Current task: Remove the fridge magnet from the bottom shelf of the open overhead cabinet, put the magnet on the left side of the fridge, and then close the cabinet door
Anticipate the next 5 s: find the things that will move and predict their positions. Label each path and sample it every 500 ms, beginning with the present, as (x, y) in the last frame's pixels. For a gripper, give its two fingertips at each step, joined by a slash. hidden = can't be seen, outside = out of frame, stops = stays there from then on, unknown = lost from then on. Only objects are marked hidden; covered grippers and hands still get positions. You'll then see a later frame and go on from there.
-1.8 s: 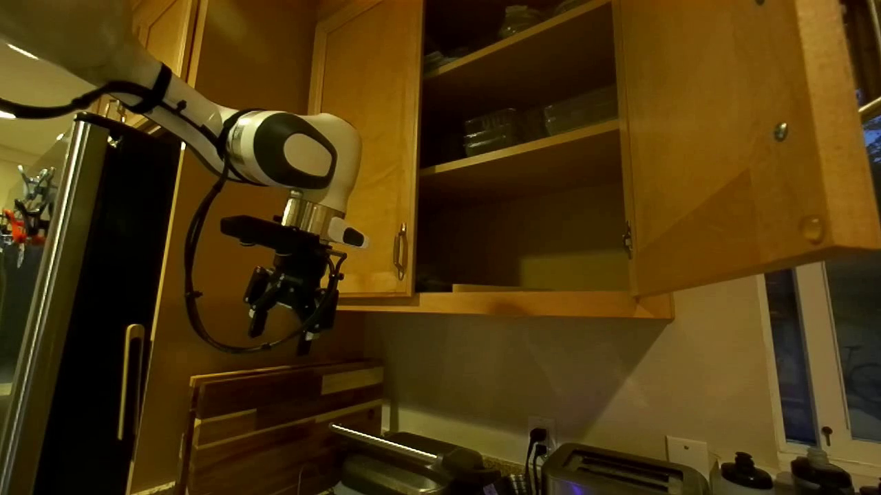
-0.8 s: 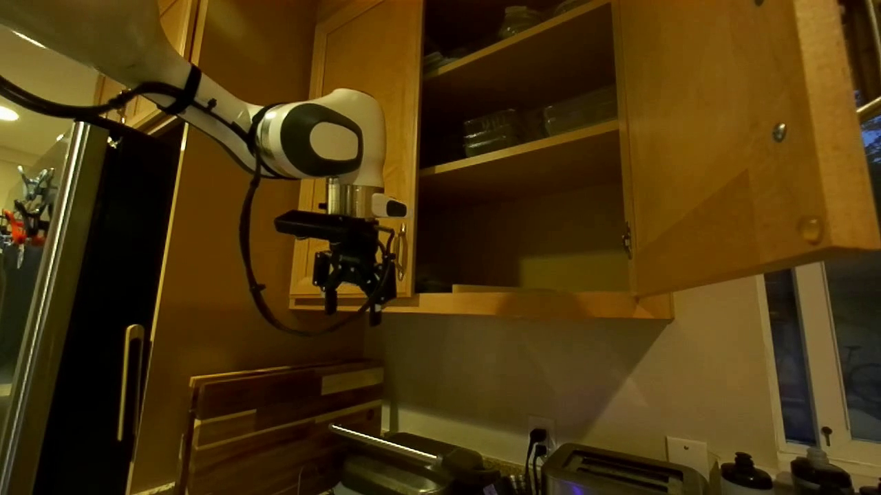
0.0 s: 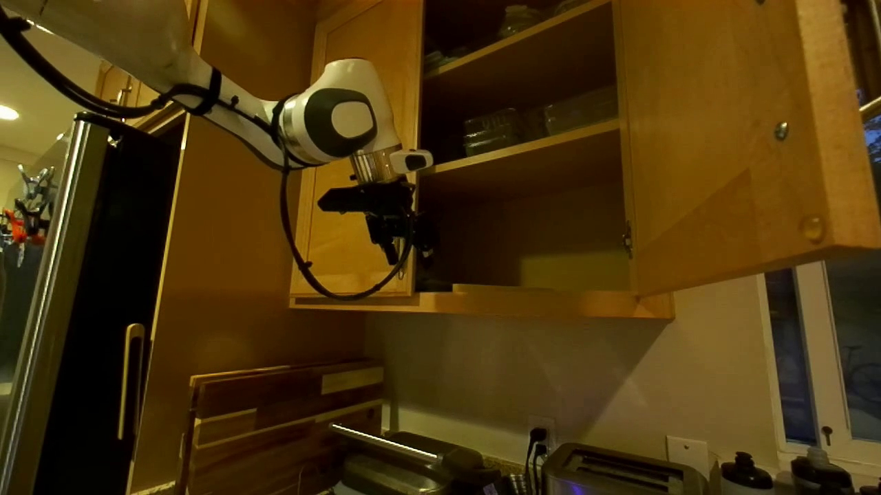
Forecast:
wooden tongs fridge magnet: (502, 289) (502, 289) (502, 289) (502, 289) (502, 289) (502, 289) (500, 288) (496, 288) (490, 284) (477, 279) (465, 280)
gripper: (427, 269)/(395, 264) (430, 266)/(399, 262) (447, 259)/(420, 254) (465, 260)/(442, 254) (470, 269)/(449, 264) (476, 292)/(457, 287) (470, 290)/(461, 288) (468, 290)/(462, 289) (466, 280)/(459, 279) (450, 281)/(443, 279) (427, 277)/(421, 276)

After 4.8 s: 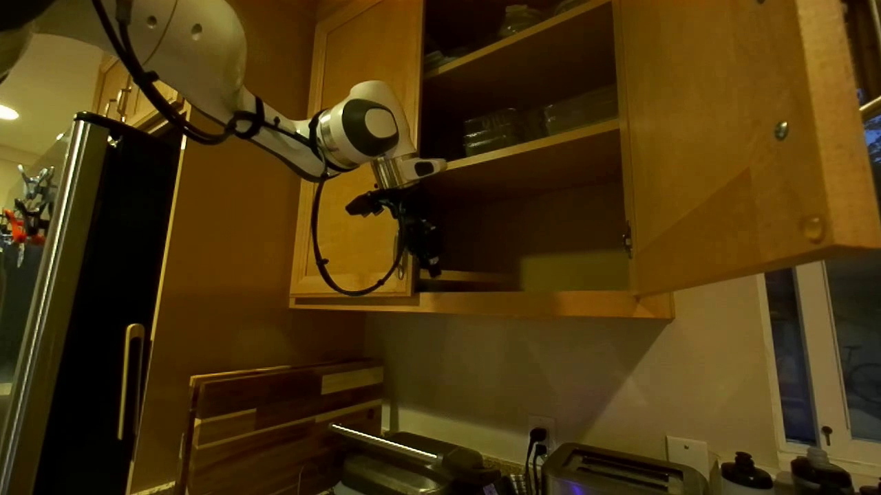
wooden tongs fridge magnet: (468, 278) (460, 282) (453, 286) (448, 289) (424, 301) (390, 319) (328, 348) (290, 326) (289, 323) (266, 333) (212, 329)
gripper: (437, 276)/(430, 275) (418, 287)/(412, 286) (416, 288)/(409, 287) (416, 289)/(409, 287) (402, 305)/(396, 303) (350, 334)/(346, 330) (283, 352)/(281, 345) (248, 326)/(245, 317) (247, 324)/(245, 315) (223, 328)/(223, 318) (168, 308)/(175, 299)

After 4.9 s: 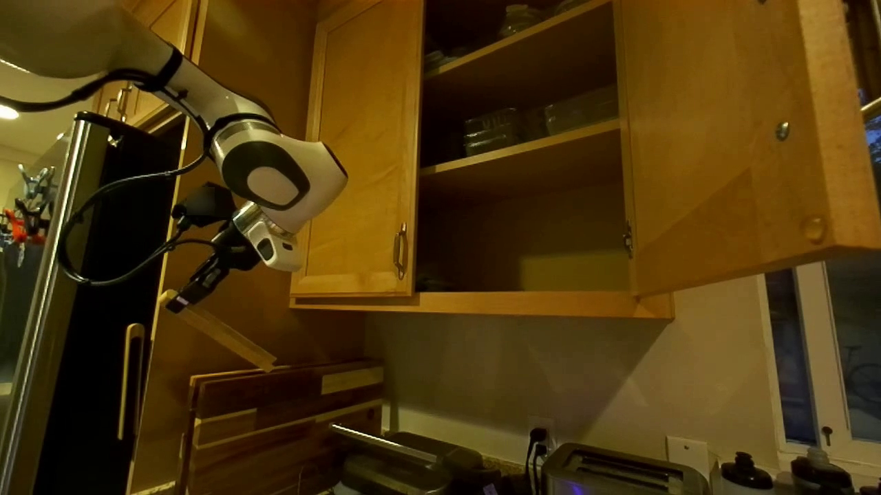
wooden tongs fridge magnet: (218, 330) (176, 326) (166, 327) (157, 327) (132, 314) (109, 308) (121, 319) (118, 328) stops
gripper: (174, 310)/(180, 302) (141, 292)/(153, 286) (129, 286)/(141, 282) (129, 286)/(142, 282) (111, 270)/(125, 268) (93, 254)/(108, 254) (115, 278)/(130, 278) (113, 286)/(129, 286) (87, 280)/(127, 280) (97, 272)/(149, 271) (128, 287)/(179, 285)

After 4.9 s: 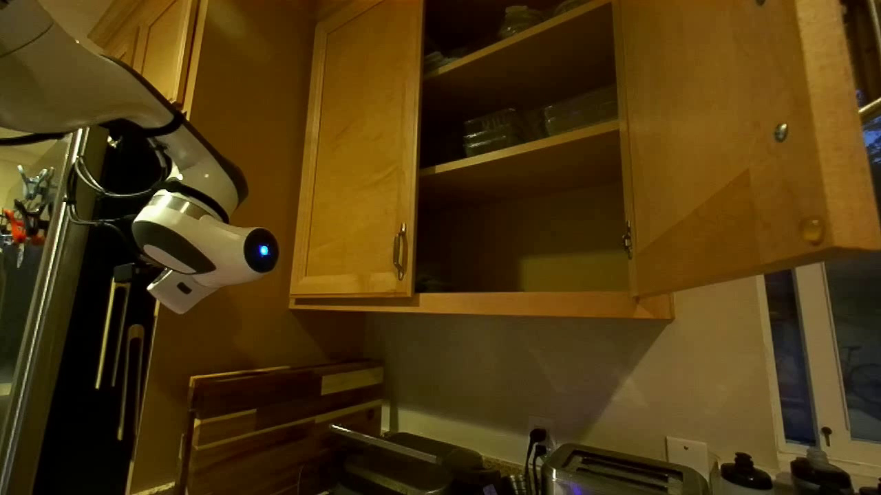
gripper: (123, 278)/(174, 277) (133, 309)/(182, 303) (125, 307)/(164, 304) (148, 317)/(171, 318) (151, 317)/(172, 317) (225, 324)/(223, 330) (326, 316)/(294, 322) (376, 311)/(331, 319) (376, 311)/(332, 319) (418, 301)/(366, 319) (480, 303)/(413, 319)

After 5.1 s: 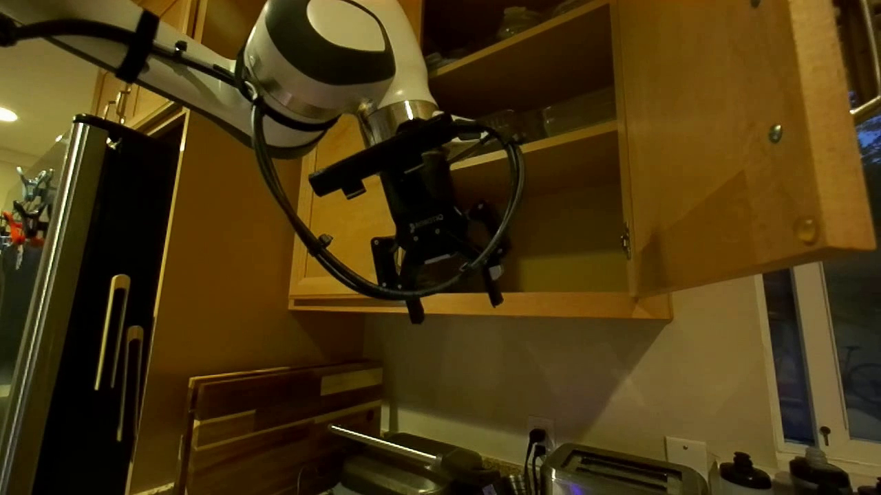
gripper: (496, 304)/(424, 321) (506, 307)/(431, 325) (508, 310)/(432, 328) (532, 317)/(445, 334) (537, 290)/(452, 310) (614, 270)/(508, 313) (699, 226)/(551, 308) (760, 211)/(606, 304) (809, 213)/(641, 321) (866, 191)/(684, 313) outside/(744, 322)

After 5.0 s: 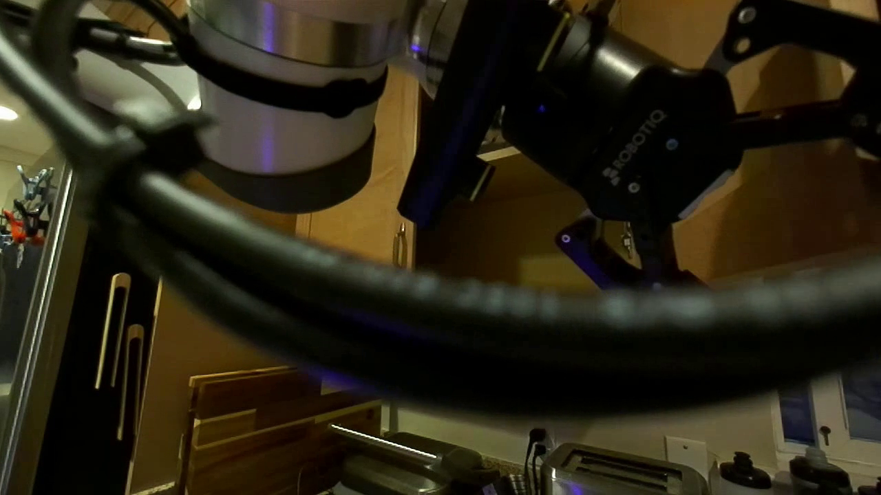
wooden cabinet door: (752, 132) (755, 132) (727, 133) (652, 134) (576, 136) (536, 138) (509, 141) (501, 142) (505, 143) stops
gripper: outside/(744, 322) outside/(757, 328) outside/(755, 330) (768, 217)/(628, 330) (554, 231)/(473, 330) (427, 241)/(369, 322) (382, 247)/(327, 313) (366, 242)/(317, 292) (373, 256)/(325, 293) (428, 259)/(372, 290) (455, 274)/(394, 300)

